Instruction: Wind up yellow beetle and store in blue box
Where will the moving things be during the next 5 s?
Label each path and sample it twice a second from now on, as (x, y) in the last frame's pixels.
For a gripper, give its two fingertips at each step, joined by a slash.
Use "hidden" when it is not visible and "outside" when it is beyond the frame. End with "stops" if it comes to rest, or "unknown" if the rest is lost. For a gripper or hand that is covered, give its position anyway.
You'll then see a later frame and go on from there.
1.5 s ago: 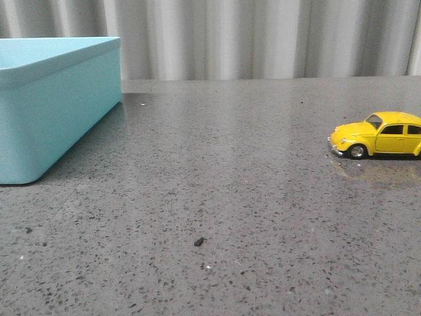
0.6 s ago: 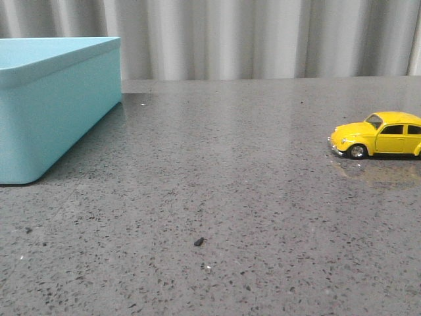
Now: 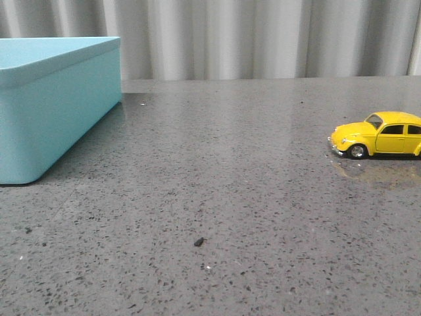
yellow toy beetle car: (384, 135) (384, 135) (384, 135) (384, 135) (384, 135) (384, 135) (384, 135) (384, 135) (384, 135) (385, 135) (393, 136)
robot's right gripper: outside outside outside outside outside outside outside (373, 68)/(373, 68) (354, 86)/(354, 86) (355, 110)/(356, 110) (362, 111)/(362, 111)

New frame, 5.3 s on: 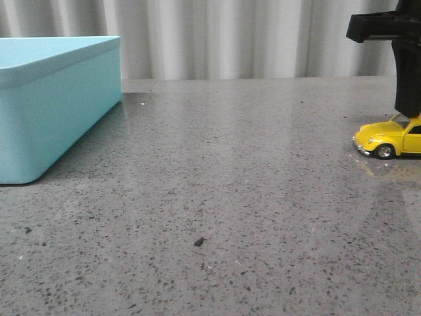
yellow toy beetle car: (401, 137) (410, 139) (360, 137) (310, 136) (252, 134) (161, 133) (125, 133) stops
robot's left gripper: outside outside outside outside outside outside outside outside (133, 21)/(138, 44) (146, 106)/(149, 131) (137, 106)/(139, 131)
robot's right gripper: (375, 113)/(375, 113) (399, 115)/(399, 115) outside (411, 24)/(411, 24) (402, 17)/(402, 17) outside outside outside outside outside outside

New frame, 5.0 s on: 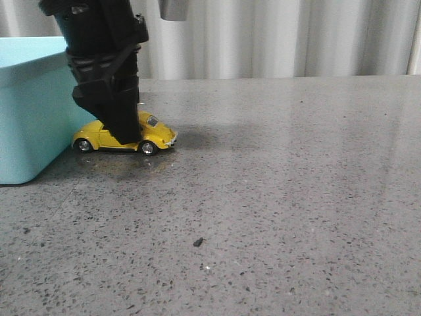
robot's left gripper: (137, 106)/(139, 131) (137, 123)/(139, 145) (139, 124)/(140, 139) (159, 54)/(162, 65) outside outside outside/(9, 65) (9, 102)/(20, 104) (9, 105)/(22, 106) (11, 95)/(24, 96) (13, 23)/(20, 23)

